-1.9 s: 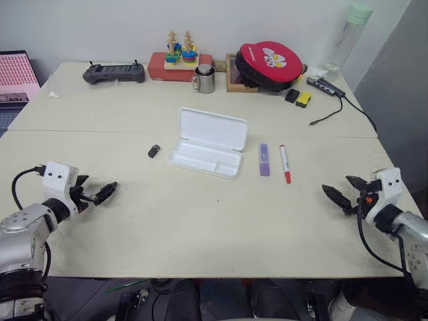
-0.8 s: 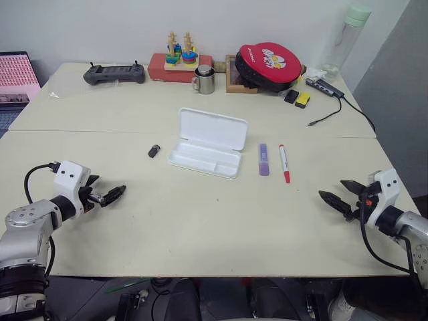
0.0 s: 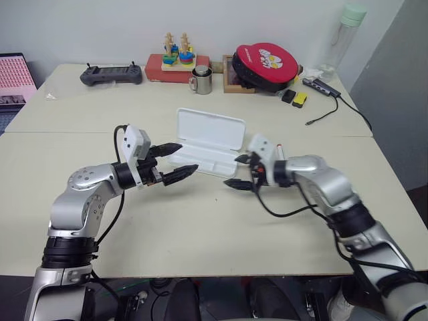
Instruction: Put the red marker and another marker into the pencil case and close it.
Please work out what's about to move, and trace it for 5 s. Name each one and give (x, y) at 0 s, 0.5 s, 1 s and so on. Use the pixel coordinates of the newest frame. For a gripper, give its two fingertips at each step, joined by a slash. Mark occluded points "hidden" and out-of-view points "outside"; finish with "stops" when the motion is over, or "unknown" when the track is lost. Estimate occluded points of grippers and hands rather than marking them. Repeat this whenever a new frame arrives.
white pencil case: (209, 143) (209, 143) (212, 141) (209, 149) (205, 157) (203, 164) stops
red and white marker: (285, 164) (285, 164) (285, 164) (285, 164) (285, 164) (285, 164) (285, 164) (285, 162) (275, 159) (247, 164) (220, 168)
left gripper: (199, 166)/(183, 146) (192, 161)/(175, 142) (190, 160)/(172, 141) (202, 163)/(185, 143) (213, 165)/(198, 144) (235, 165)/(221, 142) (245, 165)/(231, 142) (250, 163)/(236, 139) (237, 160)/(222, 136) (215, 163)/(198, 140) (193, 166)/(174, 144)
right gripper: (223, 182)/(234, 159) (212, 183)/(221, 165) (217, 173)/(222, 167) (228, 170)/(236, 158) (238, 166)/(250, 149) (263, 155)/(284, 140) (271, 168)/(289, 157) (281, 171)/(290, 166) (277, 167)/(281, 160) (250, 166)/(256, 152) (223, 164)/(231, 144)

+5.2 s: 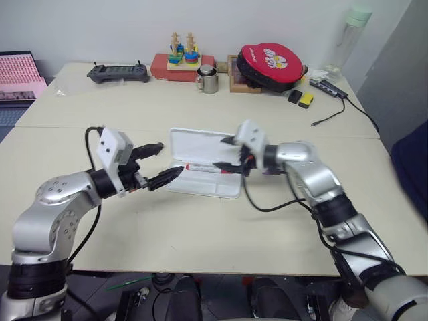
flat purple marker: (264, 160) (264, 160) (264, 160) (265, 156) (241, 98) (193, 175) (186, 178) (189, 184) stops
small black USB drive: (154, 151) hidden hidden hidden (154, 151) (154, 151) (154, 151) (154, 151) (154, 151) (155, 149) (166, 134)
left gripper: (184, 167)/(164, 145) (211, 160)/(195, 138) (212, 158)/(195, 136) (214, 159)/(198, 136) (185, 168)/(168, 151) (146, 180)/(124, 166) (149, 179)/(127, 165) (148, 163)/(125, 152) (168, 152)/(144, 146) (167, 150)/(156, 145) (171, 134)/(166, 130)
right gripper: (213, 164)/(221, 140) (263, 144)/(288, 134) (249, 167)/(269, 161) (263, 163)/(269, 160) (241, 113)/(250, 107) (197, 183)/(202, 173) (190, 186)/(195, 175) (179, 173)/(192, 144) (193, 143)/(212, 117) (197, 138)/(218, 111) (206, 143)/(225, 114)

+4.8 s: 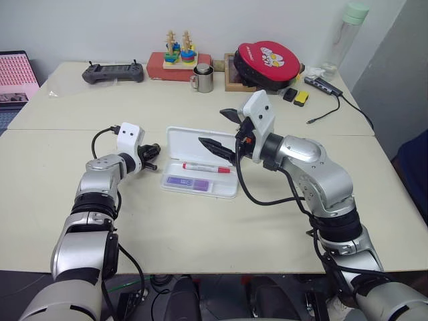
white pencil case: (203, 164) (203, 164) (203, 164) (203, 164) (203, 164) (203, 164) (204, 163) (201, 176) stops
small black USB drive: (154, 150) (182, 111) (218, 170) (223, 189) (222, 187) (221, 187) (221, 187) (221, 187) hidden hidden hidden
left gripper: (160, 149)/(154, 146) (189, 110)/(182, 107) (224, 172)/(219, 165) (231, 190)/(227, 181) (231, 186)/(224, 165) (173, 154)/(154, 136) (169, 147)/(150, 131) (176, 154)/(160, 137) (164, 154)/(145, 141) (152, 153)/(130, 146) (144, 153)/(120, 148)
right gripper: (199, 138)/(219, 111) (216, 150)/(234, 119) (241, 170)/(258, 141) (247, 170)/(266, 144) (242, 160)/(261, 133) (227, 106)/(241, 94) (223, 131)/(230, 124) (213, 156)/(221, 152) (240, 156)/(250, 151) (267, 156)/(280, 149) (283, 156)/(298, 148)

